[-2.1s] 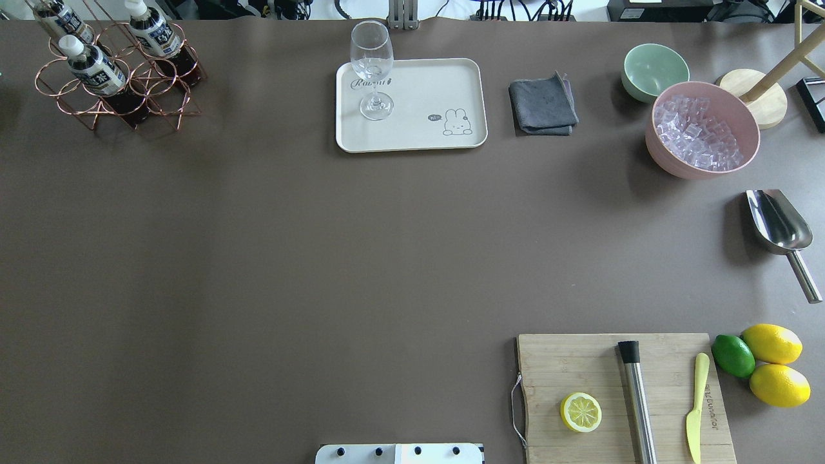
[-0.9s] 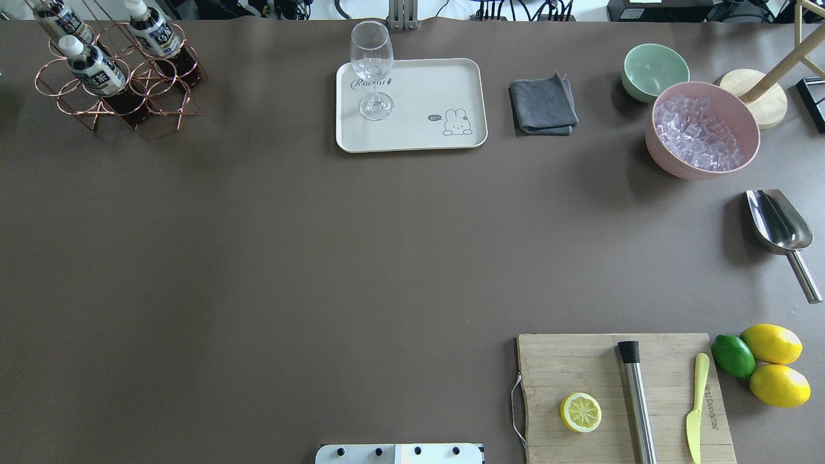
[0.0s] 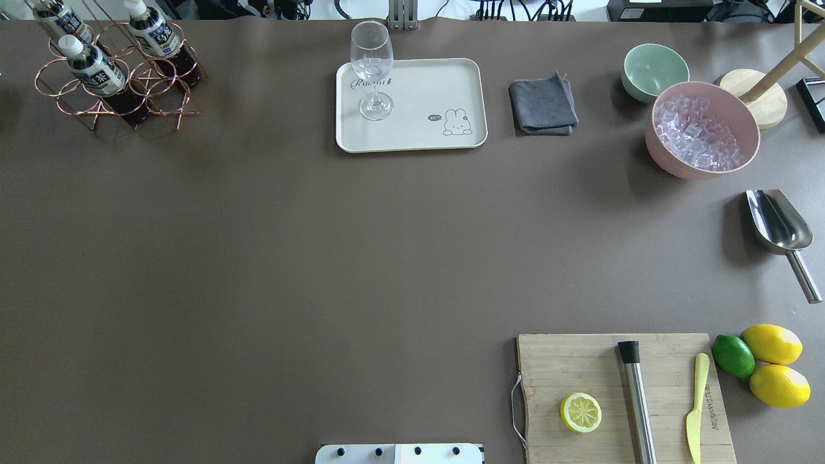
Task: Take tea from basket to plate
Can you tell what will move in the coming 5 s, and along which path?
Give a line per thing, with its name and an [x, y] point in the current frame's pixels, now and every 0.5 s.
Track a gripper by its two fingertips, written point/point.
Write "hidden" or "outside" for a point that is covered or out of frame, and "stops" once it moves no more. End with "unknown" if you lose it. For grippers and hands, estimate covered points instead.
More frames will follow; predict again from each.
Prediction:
copper wire basket: [115, 72] [115, 72] [115, 72] [115, 72] [115, 72] [114, 72] [113, 71] [111, 70] [88, 71] [47, 72] [20, 92]
tea bottle with white cap: [165, 45] [165, 45] [165, 45] [165, 45] [165, 45] [164, 44] [163, 43] [162, 41] [137, 39] [93, 38] [59, 53]
tea bottle with white cap: [106, 81] [106, 81] [106, 81] [106, 81] [106, 81] [105, 81] [104, 79] [102, 78] [78, 80] [33, 85] [5, 112]
robot's left gripper: outside outside outside outside/[13, 13] outside/[19, 3] outside/[28, 6] outside/[38, 5] outside outside outside outside

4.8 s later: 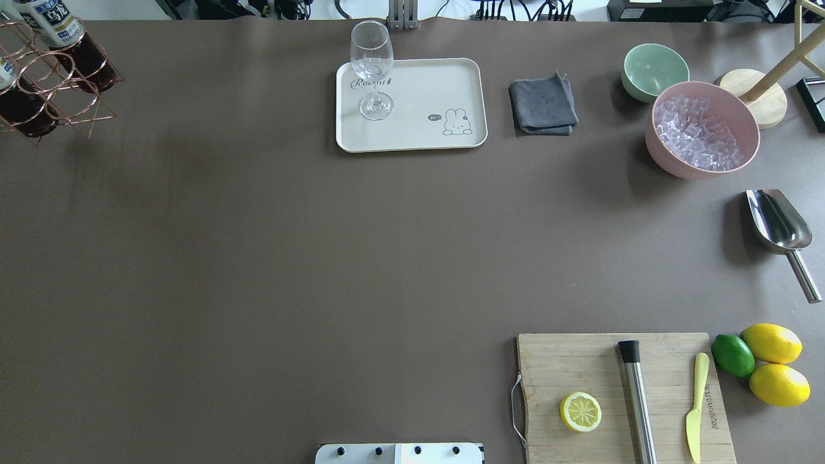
copper wire basket: [23, 73] [16, 118] [82, 132] [207, 159] [269, 189] [302, 236] [345, 254] [379, 255] [406, 247] [403, 252] [400, 257]
tea bottle with white cap: [67, 37] [49, 74] [144, 96] [266, 122] [323, 150] [355, 193] [393, 209] [425, 209] [451, 202] [450, 208] [447, 213]
tea bottle with white cap: [8, 88] [0, 144] [69, 146] [201, 174] [264, 206] [301, 252] [344, 271] [377, 272] [403, 263] [404, 267] [401, 271]
tea bottle with white cap: hidden hidden [39, 88] [155, 122] [214, 157] [247, 211] [288, 230] [319, 230] [342, 218] stops
robot's left gripper: outside outside outside [117, 62]/[116, 78] [215, 112]/[215, 127] [260, 158]/[261, 173] [308, 198]/[310, 214] [352, 198]/[355, 214] [390, 186]/[393, 201] stops
robot's right gripper: outside outside outside outside outside outside outside outside [824, 153]/outside [771, 131]/outside [694, 113]/[751, 111]

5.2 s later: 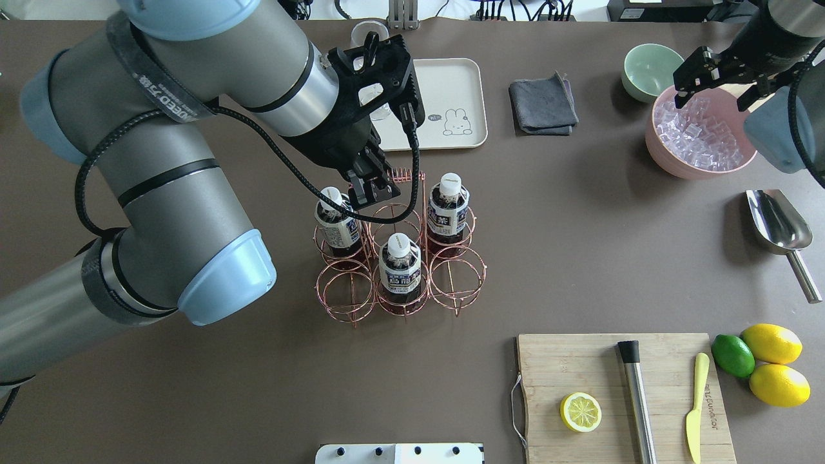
tea bottle with white cap: [447, 214] [447, 214] [447, 215] [446, 215] [445, 214] [445, 214] [445, 214] [446, 211] [448, 193] [450, 149] [455, 81]
robot's left gripper: [394, 186]/[396, 201] [393, 186]/[396, 201] [387, 189]/[390, 203] [387, 189]/[389, 203] [386, 189]/[389, 203] [386, 189]/[389, 204] [386, 189]/[389, 204] [386, 189]/[389, 203] [385, 189]/[388, 203] [380, 189]/[383, 204] [377, 184]/[379, 199]
robot's right gripper: [676, 106]/[733, 108] [631, 108]/[687, 110] [600, 119]/[655, 121] [533, 143]/[589, 160] [447, 152]/[503, 173] [424, 171]/[479, 188] [424, 182]/[468, 195] [434, 187]/[455, 193] [437, 172]/[460, 179] [439, 111]/[465, 121] [442, 27]/[466, 36]

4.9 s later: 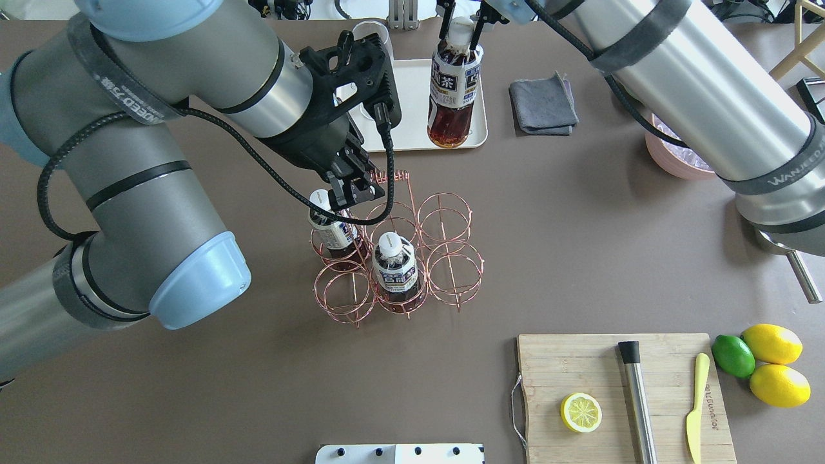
copper wire basket: [396, 254] [382, 210] [310, 184] [209, 151] [93, 113] [77, 90] [63, 76] [66, 70] [80, 66] [84, 72] [85, 75]
tea bottle with white cap: [454, 86] [461, 55] [464, 61] [462, 67] [458, 72] [457, 73] [456, 74] [453, 78] stops
tea bottle with white cap: [396, 269] [380, 229] [305, 198] [201, 161] [81, 121] [59, 98] [44, 84] [48, 74] [69, 70] [74, 75] [74, 79]
tea bottle with white cap: [333, 226] [323, 190] [238, 165] [132, 130] [18, 89] [4, 76] hidden hidden [26, 32] [35, 36] [36, 39]
robot's left gripper: [379, 187]/[381, 202] [342, 152]/[345, 167] [257, 104]/[260, 119] [92, 26]/[95, 42] outside outside outside outside outside outside outside
robot's right gripper: [444, 38]/[470, 47] [453, 12]/[473, 19] [463, 23]/[482, 28] [456, 39]/[475, 43] [451, 41]/[470, 44] [449, 43]/[468, 46] [436, 33]/[482, 42] [451, 37]/[501, 47] [513, 58]/[563, 67] [611, 111]/[660, 116] [763, 184]/[817, 180]

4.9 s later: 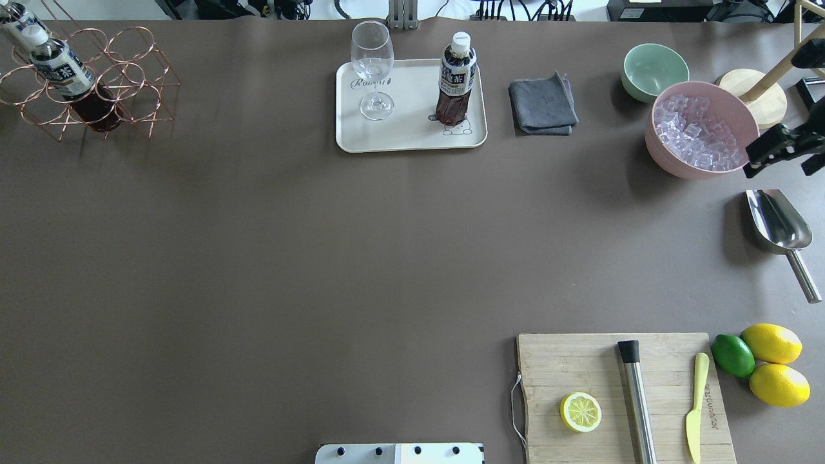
robot's right gripper: [739, 173]/[792, 170] outside outside outside outside stops

